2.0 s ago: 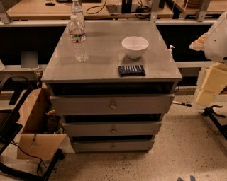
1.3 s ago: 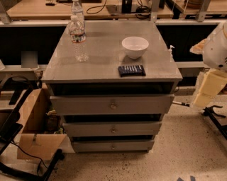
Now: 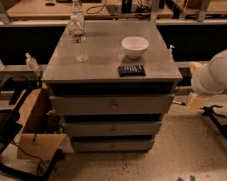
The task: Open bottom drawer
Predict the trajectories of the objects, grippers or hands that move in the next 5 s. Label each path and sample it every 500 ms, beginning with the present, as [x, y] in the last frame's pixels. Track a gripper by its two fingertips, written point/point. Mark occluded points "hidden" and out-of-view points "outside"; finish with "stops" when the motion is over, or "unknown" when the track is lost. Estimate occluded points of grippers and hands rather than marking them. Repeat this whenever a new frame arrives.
robot gripper with yellow fingers: [191, 64]/[190, 111] [189, 59]/[187, 107] [185, 73]/[182, 119] [181, 92]/[177, 135] [179, 105]/[176, 144] [172, 112]/[169, 150] [158, 124]/[157, 160] [149, 132]/[150, 166] [142, 136]/[144, 168] [136, 138]/[138, 168] [132, 138]/[133, 167]

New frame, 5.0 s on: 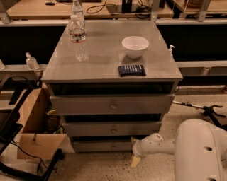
gray drawer with knob: [113, 145] [113, 145] [113, 145] [113, 145] [113, 147] [113, 148] [113, 148] [113, 149] [113, 150] stops
robot gripper with yellow fingers: [132, 138]/[133, 167] [130, 137]/[131, 160] [130, 138]/[131, 154] [130, 139]/[132, 150] [131, 143]/[133, 152] [131, 145]/[133, 153] [131, 146]/[133, 153] [132, 148]/[133, 156] [132, 149]/[133, 157] [133, 150]/[134, 157] [133, 152]/[134, 159]

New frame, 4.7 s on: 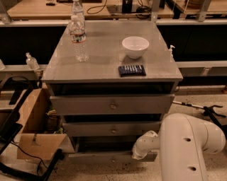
gray drawer with knob: [113, 151] [113, 151] [113, 152] [113, 154] [113, 155] [113, 157] [113, 159] stops
robot gripper with yellow fingers: [133, 151]/[134, 158] [133, 153]/[134, 160] [133, 155]/[135, 162] [134, 158]/[136, 165] [134, 162]/[136, 168] [134, 165]/[137, 172] [135, 168]/[138, 175] [135, 170]/[138, 177] [135, 170]/[138, 178] stops

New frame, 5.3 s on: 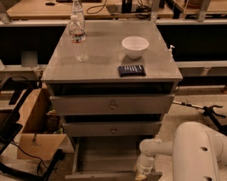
robot gripper with yellow fingers: [135, 171]/[138, 179] [135, 171]/[138, 179] [135, 171]/[138, 180] [135, 170]/[140, 180] [135, 164]/[143, 180] [136, 167]/[144, 180] [138, 169]/[146, 180] stops

